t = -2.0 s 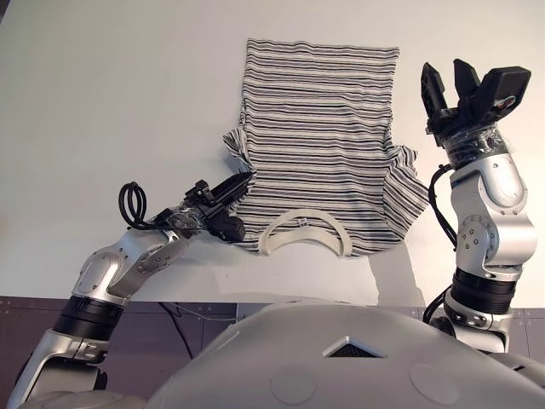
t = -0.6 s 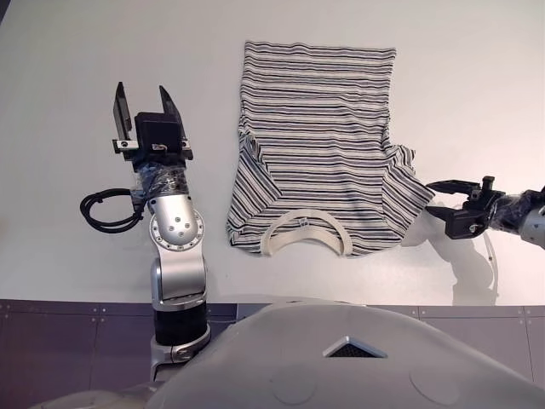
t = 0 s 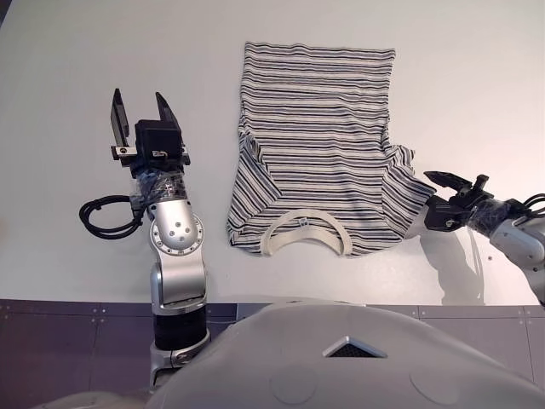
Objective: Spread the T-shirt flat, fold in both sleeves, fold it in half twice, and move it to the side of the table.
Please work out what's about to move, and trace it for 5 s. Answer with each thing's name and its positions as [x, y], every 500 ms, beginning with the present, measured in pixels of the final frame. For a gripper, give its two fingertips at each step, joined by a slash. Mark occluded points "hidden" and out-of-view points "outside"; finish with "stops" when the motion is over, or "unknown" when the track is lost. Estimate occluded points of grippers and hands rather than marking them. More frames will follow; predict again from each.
striped T-shirt: [317, 152] [316, 151] [315, 151] [313, 151] [313, 151] [313, 151] [312, 151] [311, 157] [309, 165] [307, 123] [307, 112]
left gripper: [117, 88]/[157, 91] [118, 89]/[157, 92] [123, 87]/[161, 92] [149, 100]/[180, 111] [189, 147]/[205, 164] [230, 194]/[231, 217] [245, 218]/[242, 235] [243, 229]/[242, 234] [234, 190]/[235, 197] [237, 79]/[238, 85] [232, 73]/[237, 82]
right gripper: [423, 199]/[423, 172] [420, 179]/[419, 174] [398, 169]/[398, 165] [370, 184]/[370, 179] [377, 207]/[374, 195] [383, 229]/[378, 212] [382, 235]/[377, 222] [381, 233]/[379, 227] [404, 194]/[405, 187] [387, 91]/[390, 83] [375, 92]/[379, 78]

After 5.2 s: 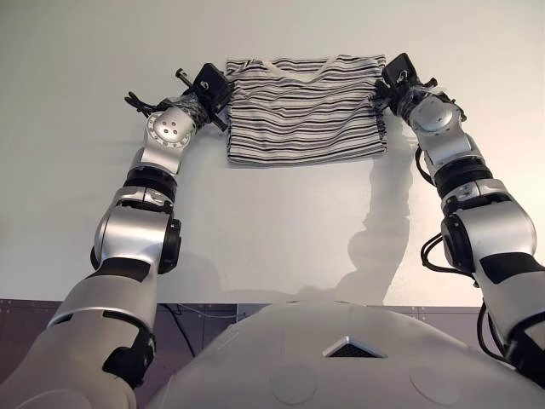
striped T-shirt: [307, 110] [326, 105] [311, 139] [303, 160] [313, 169] [321, 158] [321, 154] [307, 149] stops
left gripper: [230, 77]/[236, 88] [192, 76]/[201, 89] [155, 101]/[165, 108] [140, 115]/[151, 117] [253, 182]/[261, 193] [255, 190]/[260, 203] [282, 161]/[289, 177] [271, 177]/[276, 192] [228, 165]/[236, 187] [250, 193]/[246, 217] [263, 199]/[258, 224]
right gripper: [372, 100]/[376, 83] [362, 90]/[364, 72] [347, 124]/[354, 100] [358, 123]/[372, 98] [346, 121]/[360, 101] [340, 118]/[355, 100] [377, 132]/[392, 113] [368, 140]/[382, 119] [394, 197]/[399, 174] [369, 213]/[364, 193] [362, 221]/[353, 201]

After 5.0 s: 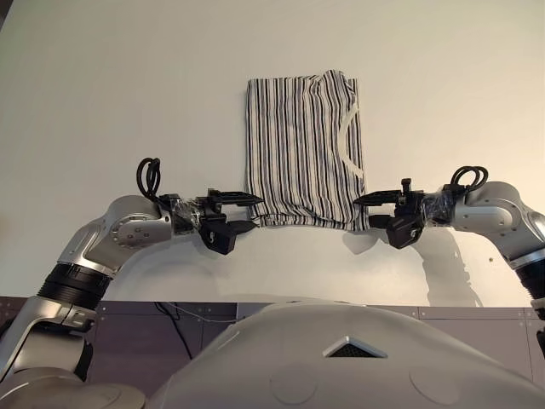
striped T-shirt: [306, 152] [306, 152] [296, 168] [297, 163] [297, 151] [294, 145] [293, 142] [336, 132] [522, 118] stops
left gripper: [263, 199]/[258, 224] [262, 212]/[260, 222] [247, 219]/[246, 226] [238, 164]/[239, 170] [230, 137]/[232, 143] [210, 105]/[220, 113] [183, 98]/[199, 101] [156, 84]/[171, 78] [140, 74]/[152, 65] outside outside
right gripper: [362, 221]/[353, 201] [350, 219]/[344, 210] [357, 215]/[355, 206] [356, 148]/[357, 140] [331, 106]/[334, 99] [323, 103]/[335, 87] [345, 88]/[364, 75] [333, 136]/[348, 122] [513, 113]/[530, 105] outside outside

